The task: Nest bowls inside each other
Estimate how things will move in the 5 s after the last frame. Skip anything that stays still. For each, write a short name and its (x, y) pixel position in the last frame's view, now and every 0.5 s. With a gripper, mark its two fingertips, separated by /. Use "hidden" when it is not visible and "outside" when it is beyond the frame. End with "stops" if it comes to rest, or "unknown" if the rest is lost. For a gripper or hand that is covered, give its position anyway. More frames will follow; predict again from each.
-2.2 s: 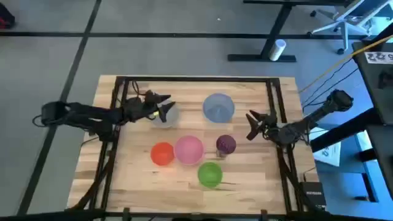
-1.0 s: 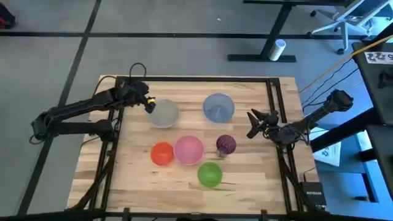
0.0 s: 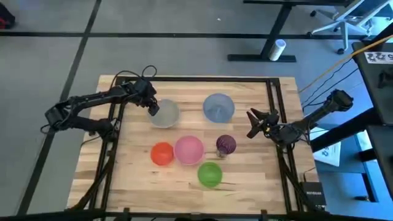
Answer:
grey bowl: (164, 114) (164, 113) (170, 108) (186, 101) (206, 96) (214, 103) (209, 106) (200, 111) stops
blue bowl: (219, 108) (219, 108) (219, 108) (219, 108) (219, 108) (217, 108) (210, 109) (201, 113) stops
left gripper: (149, 105)/(155, 109) (151, 106)/(154, 108) (157, 102)/(159, 103) (173, 94)/(176, 95) (193, 87)/(195, 89) (201, 94)/(204, 95) (197, 97)/(199, 99) (189, 101)/(192, 102) (186, 101)/(193, 104) (177, 118)/(184, 120) (175, 132)/(183, 132)
right gripper: (251, 108)/(246, 111) (251, 108)/(246, 111) (251, 108)/(246, 111) (250, 108)/(246, 111) (250, 109)/(246, 112) (250, 109)/(246, 112) (250, 108)/(246, 111) (250, 109)/(245, 112) (248, 110)/(244, 114) (246, 111)/(243, 115) (244, 114)/(241, 119)

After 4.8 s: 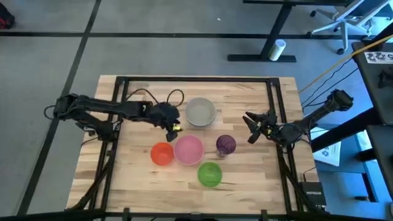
pink bowl: (189, 150) (189, 150) (189, 150) (187, 148) (188, 145) (193, 115) (196, 111) stops
left gripper: (174, 127)/(182, 129) (175, 139)/(184, 137) (176, 142)/(185, 140) (177, 140)/(182, 140) (179, 136)/(183, 136) (184, 106)/(187, 107) (188, 101)/(191, 101) (189, 98)/(192, 99) (191, 100)/(194, 100) stops
right gripper: (246, 112)/(242, 116) (241, 118)/(239, 123) (238, 120)/(236, 125) (238, 118)/(236, 123) (238, 117)/(236, 122) (236, 118)/(234, 123) (228, 106)/(225, 112) (221, 104)/(219, 109) stops

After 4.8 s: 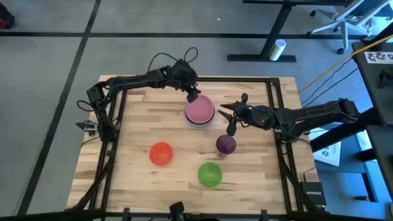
left gripper: (192, 97)/(196, 98) (190, 98)/(196, 99) (187, 97)/(194, 98) (177, 117)/(186, 117) (179, 141)/(187, 139) (191, 151)/(194, 146) (199, 156)/(197, 149) (201, 164)/(200, 156) (200, 157)/(199, 150) (193, 144)/(191, 136) (188, 145)/(186, 136)
right gripper: (220, 105)/(217, 110) (221, 102)/(218, 107) (220, 103)/(218, 109) (218, 108)/(216, 114) (216, 111)/(215, 117) (220, 129)/(221, 135) (223, 147)/(225, 155) (224, 161)/(225, 168) (222, 172)/(224, 179) (217, 175)/(222, 180) (215, 177)/(220, 182)

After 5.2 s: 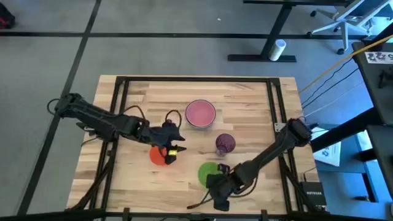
green bowl: (210, 174) (210, 174) (210, 174) (202, 172) (192, 140) hidden hidden (200, 114) stops
left gripper: (187, 149)/(185, 139) (183, 147)/(181, 139) (177, 140)/(174, 131) (171, 134)/(168, 125) (166, 128)/(163, 119) (161, 121)/(159, 113) (161, 115)/(158, 109) (161, 113)/(158, 107) (161, 114)/(157, 107) (159, 125)/(156, 118) (153, 145)/(156, 139)
right gripper: (214, 179)/(220, 184) (212, 180)/(216, 186) (211, 183)/(212, 185) (204, 180)/(205, 183) (194, 149)/(195, 151) (197, 127)/(197, 129) (199, 119)/(200, 122) (200, 116)/(201, 121) (200, 115)/(201, 122) (203, 115)/(204, 122) (210, 127)/(212, 134)

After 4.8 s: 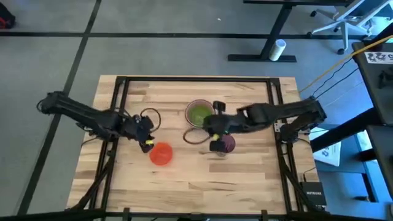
left gripper: (152, 143)/(155, 137) (154, 147)/(159, 141) (159, 122)/(158, 116) (160, 108)/(156, 103) (159, 103)/(155, 97) stops
right gripper: (211, 126)/(212, 133) (209, 128)/(211, 135) (206, 112)/(209, 117) (204, 105)/(209, 107) (203, 107)/(209, 104) (203, 107)/(207, 104) (203, 105)/(205, 103) (202, 104)/(204, 103) (201, 104)/(202, 103) stops

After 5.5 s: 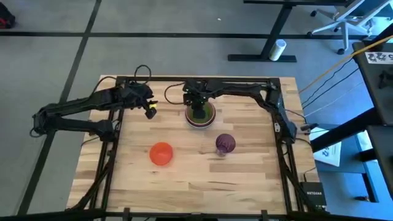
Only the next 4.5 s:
green bowl: (200, 112) (200, 112) (200, 114) (200, 113) (199, 122) (193, 160) (187, 162) stops
left gripper: (158, 101)/(154, 96) (158, 101)/(154, 96) (158, 101)/(154, 96) (158, 101)/(154, 96) (158, 101)/(154, 96) (152, 104)/(149, 99) (152, 117)/(150, 112) (154, 122)/(152, 116) (156, 131)/(153, 125) (159, 126)/(156, 119)
right gripper: (197, 104)/(199, 103) (198, 104)/(200, 103) (200, 106)/(202, 104) (202, 104)/(204, 103) (203, 112)/(204, 111) (195, 150)/(196, 149) (189, 152)/(190, 151) (190, 154)/(192, 152) (187, 150)/(192, 147) (189, 152)/(194, 148)

